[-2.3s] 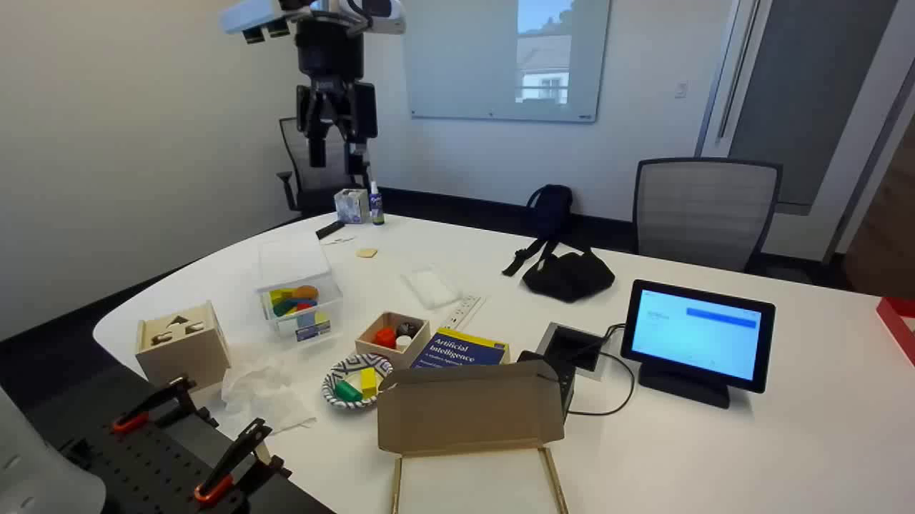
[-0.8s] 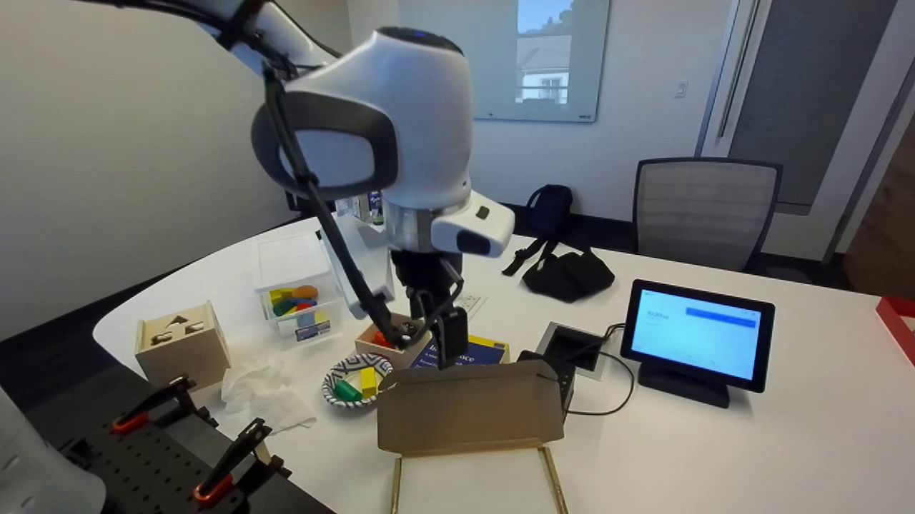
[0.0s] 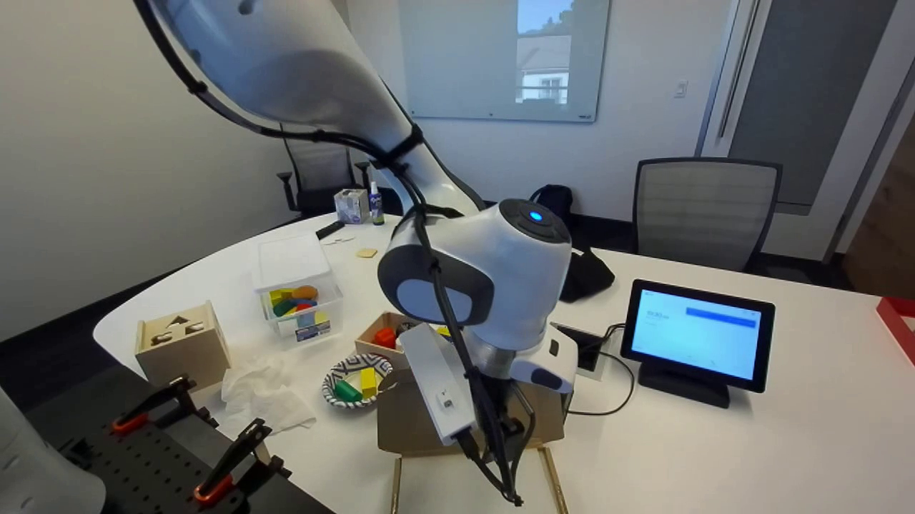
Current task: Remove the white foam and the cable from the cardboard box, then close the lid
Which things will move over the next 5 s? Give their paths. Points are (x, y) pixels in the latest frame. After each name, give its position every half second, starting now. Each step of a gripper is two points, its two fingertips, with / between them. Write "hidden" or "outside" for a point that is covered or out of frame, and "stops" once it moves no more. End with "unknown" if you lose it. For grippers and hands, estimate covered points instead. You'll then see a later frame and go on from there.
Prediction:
gripper: (490, 458)/(462, 404) (509, 483)/(482, 428) (517, 512)/(490, 455) outside/(495, 462) outside/(493, 467) outside/(496, 470) outside/(493, 466) outside/(492, 469) outside/(497, 481) (507, 505)/(505, 500) (506, 504)/(505, 503)

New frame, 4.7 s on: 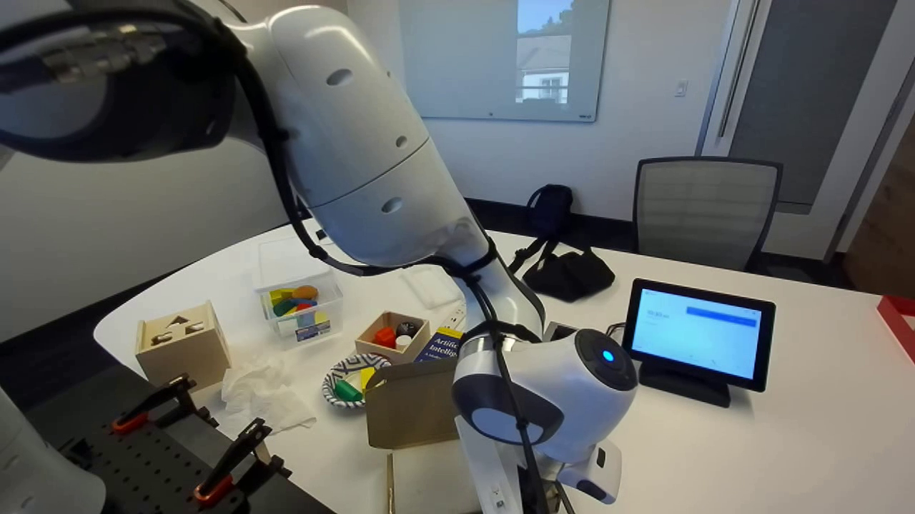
gripper: (505, 504)/(505, 503) (508, 497)/(507, 496) (506, 469)/(505, 468) (521, 510)/(521, 509) outside outside outside (553, 492)/(538, 428) (491, 477)/(482, 420) (487, 500)/(479, 441) (481, 500)/(473, 446)

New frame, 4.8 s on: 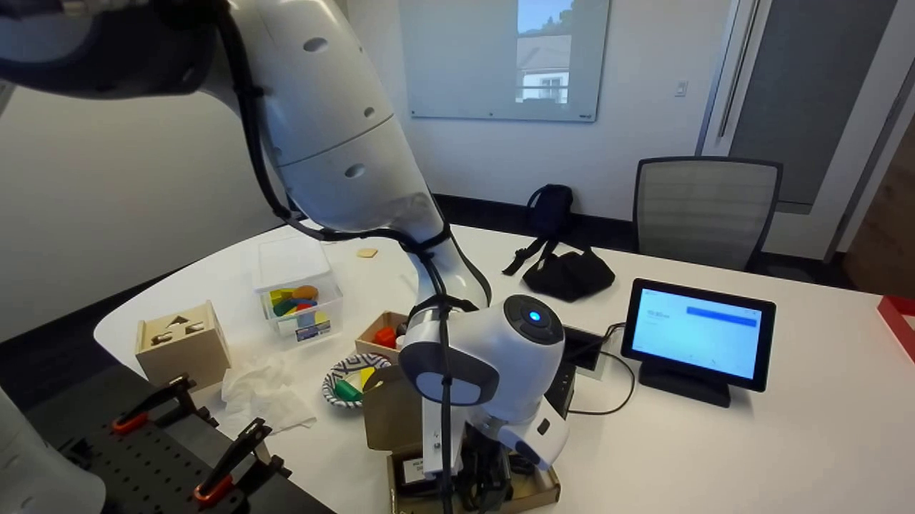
black power cable: (467, 475) (467, 475) (468, 477) (469, 482) (472, 482) (473, 469) (509, 472) (576, 494) (646, 474) (690, 477) (706, 484)
brown cardboard box with lid: (460, 440) (460, 440) (462, 440) (467, 441) (471, 440) (474, 440) (479, 447) (486, 461) stops
gripper: (482, 503)/(474, 446) (482, 502)/(474, 454) (482, 502)/(476, 468) (479, 489)/(478, 484) (481, 485)/(480, 480) (483, 459)/(482, 453) (488, 440)/(487, 434) (549, 456)/(547, 447) (620, 427)/(618, 417) (671, 432)/(668, 424) (709, 429)/(706, 421)

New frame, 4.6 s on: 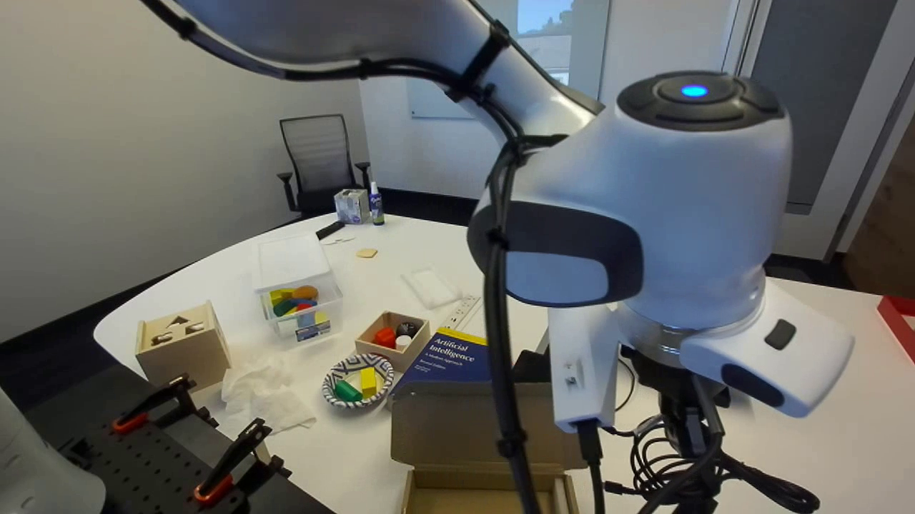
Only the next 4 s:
black power cable: (698, 478) (708, 485) (719, 491) stops
brown cardboard box with lid: (489, 465) (489, 465) (489, 465) (489, 465) (489, 465) (489, 465) (489, 476) (490, 489) (490, 502)
gripper: (679, 434)/(676, 425) (713, 428)/(710, 421) (686, 448)/(673, 412) (633, 405)/(611, 355) (542, 357)/(520, 320) (504, 376)/(483, 339) (490, 404)/(469, 364) (481, 427)/(459, 384) (476, 475)/(457, 426)

